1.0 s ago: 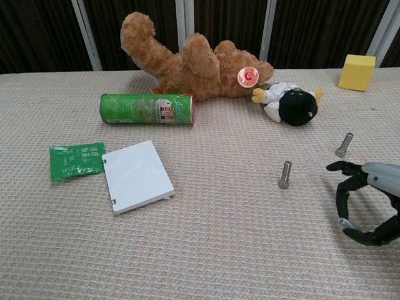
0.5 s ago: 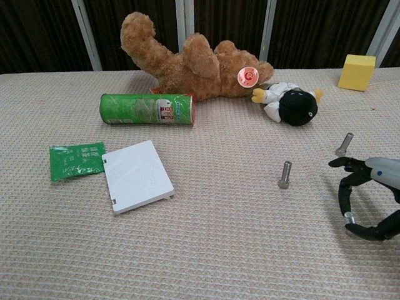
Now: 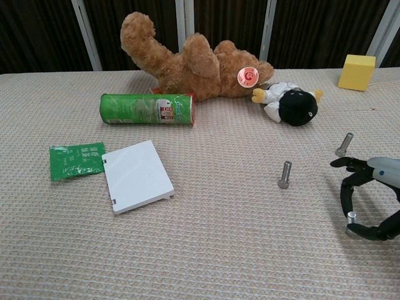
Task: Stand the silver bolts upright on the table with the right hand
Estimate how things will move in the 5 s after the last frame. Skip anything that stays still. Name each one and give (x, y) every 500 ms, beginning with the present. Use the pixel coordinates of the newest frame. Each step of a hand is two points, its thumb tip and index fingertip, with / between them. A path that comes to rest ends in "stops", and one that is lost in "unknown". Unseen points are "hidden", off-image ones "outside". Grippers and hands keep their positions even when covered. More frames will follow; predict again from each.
right robot hand: (348, 226)/(348, 216) (350, 226)/(351, 216) (352, 226)/(353, 216) (354, 224)/(354, 215) (356, 223)/(352, 216) (357, 223)/(354, 216) (357, 224)/(352, 215) (361, 226)/(353, 216) (378, 217)/(368, 198) (399, 203)/(389, 173) outside

